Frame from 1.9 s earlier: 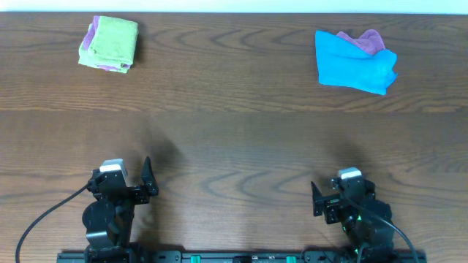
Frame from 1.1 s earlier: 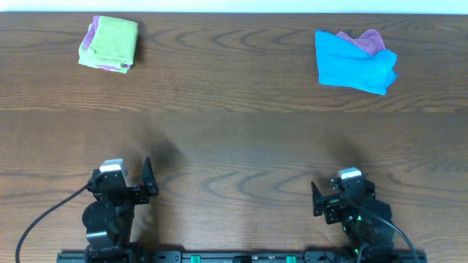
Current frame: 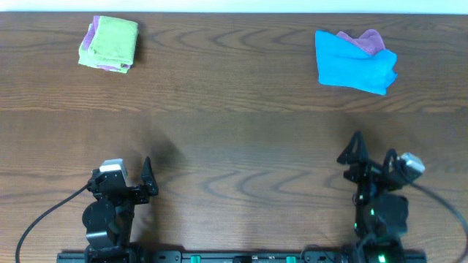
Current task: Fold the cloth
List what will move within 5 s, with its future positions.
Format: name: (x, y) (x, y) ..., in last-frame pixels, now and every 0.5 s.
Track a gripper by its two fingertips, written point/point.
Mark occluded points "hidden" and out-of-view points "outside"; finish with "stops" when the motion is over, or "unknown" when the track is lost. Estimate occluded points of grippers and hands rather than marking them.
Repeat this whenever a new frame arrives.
blue cloth: (352, 64) (352, 64) (352, 64) (353, 64) (354, 60) (330, 55) (302, 51) (322, 58) (336, 75) (323, 85) (323, 85)
purple cloth: (361, 50) (361, 50) (361, 50) (361, 50) (361, 48) (323, 56) (279, 67) (320, 61) (367, 53) (355, 53) (355, 53)
robot's right gripper: (358, 131)/(389, 147) (373, 87)/(400, 108) (372, 55)/(394, 74) (372, 56)/(386, 69) (381, 41)/(381, 41) outside outside outside outside (338, 48)/(357, 50) (342, 83)/(363, 84)

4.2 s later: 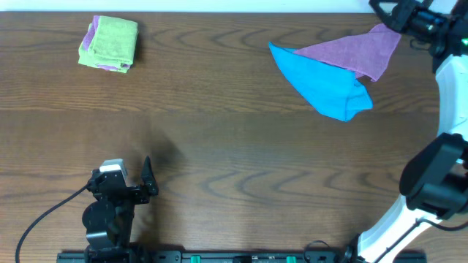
blue cloth: (323, 85) (323, 85) (323, 85) (323, 84) (322, 82) (322, 81) (311, 51) (234, 105) (233, 143) (237, 148) (237, 148)
robot's right gripper: (368, 4)/(372, 6) (331, 66)/(354, 65) (347, 81)/(368, 81) (346, 81)/(358, 82) (350, 78)/(350, 78) (326, 52)/(326, 52) (310, 2)/(310, 2) (238, 52)/(238, 52) (253, 71)/(286, 51) (264, 92)/(287, 78) (271, 98)/(293, 88)

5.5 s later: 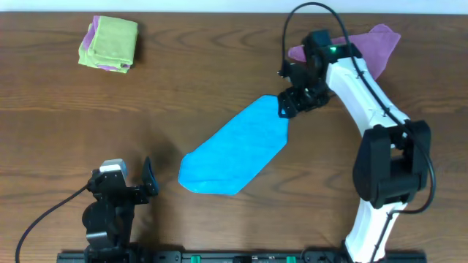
blue cloth: (237, 148) (237, 148) (237, 148) (237, 148) (251, 132) (278, 87) (259, 81) (248, 87) stops
robot's left gripper: (111, 163)/(148, 159) (116, 163)/(151, 159) (131, 166)/(156, 157) (149, 165)/(177, 168) (156, 174)/(183, 178) (151, 164)/(181, 171) (149, 160)/(180, 167) stops
robot's right gripper: (281, 115)/(301, 108) (274, 110)/(293, 105) (277, 110)/(295, 105) (281, 105)/(282, 105) (283, 92)/(283, 92) (311, 19)/(311, 19) (203, 96)/(226, 70) (271, 73)/(288, 64) (263, 76)/(279, 68) (259, 74)/(271, 69) (257, 70)/(270, 65)

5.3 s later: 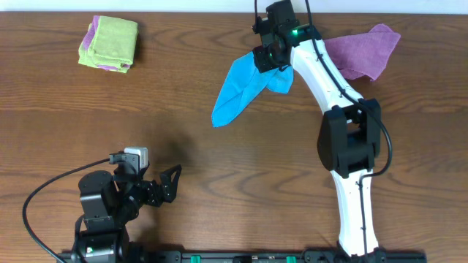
blue cloth: (249, 84) (250, 84) (250, 85) (250, 85) (250, 85) (250, 85) (250, 85) (250, 85) (251, 84) (246, 89) (217, 107)
robot's right gripper: (256, 63)/(268, 59) (254, 60)/(268, 57) (260, 52)/(260, 52) (227, 48)/(227, 48) (232, 56)/(247, 52) (253, 55)/(267, 53) (269, 56)/(280, 56) (270, 62)/(279, 62) (270, 62)/(270, 62) (239, 54)/(239, 54) (169, 118)/(169, 117)

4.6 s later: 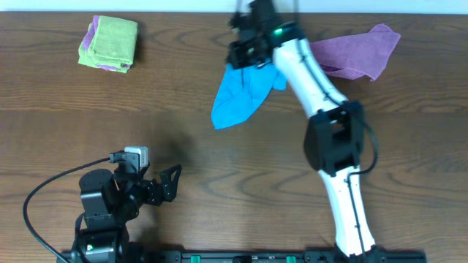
blue cloth: (245, 91) (210, 111) (210, 111) (210, 111) (210, 111) (210, 111) (210, 111) (212, 109) (222, 100) (238, 91) (247, 85)
robot's left gripper: (150, 162)/(180, 167) (150, 161)/(179, 166) (139, 168)/(171, 168) (133, 170)/(165, 167) stops
robot's right gripper: (224, 62)/(224, 62) (165, 123)/(174, 113) (202, 96)/(218, 85) (198, 99)/(209, 86) (198, 97)/(207, 85) (200, 94)/(205, 88) (201, 98)/(205, 92) (204, 94)/(204, 94) (231, 71)/(231, 71) (254, 60)/(254, 60) (282, 59)/(302, 59)

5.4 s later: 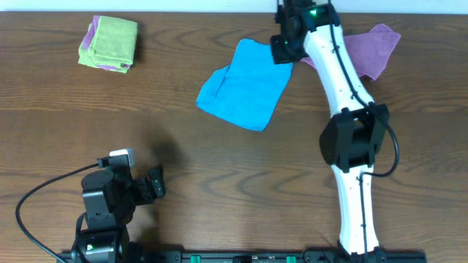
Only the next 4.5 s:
blue cloth: (247, 85) (247, 85) (247, 85) (247, 86) (242, 95) (220, 126) (208, 142) stops
robot's left gripper: (128, 171)/(161, 167) (128, 171)/(161, 167) (128, 171)/(160, 167) (127, 171)/(160, 167) (127, 170)/(160, 165) (117, 167)/(150, 159) (115, 172)/(148, 162) (128, 176)/(159, 168) (143, 175)/(174, 174) (152, 148)/(184, 157)
robot's right gripper: (280, 58)/(280, 58) (247, 65)/(247, 65) (242, 70)/(242, 70) (241, 83)/(241, 83) (234, 99)/(234, 99) (206, 141)/(206, 141) (196, 143)/(196, 143) (218, 111)/(225, 105) (258, 94)/(258, 94) (323, 112)/(323, 112)

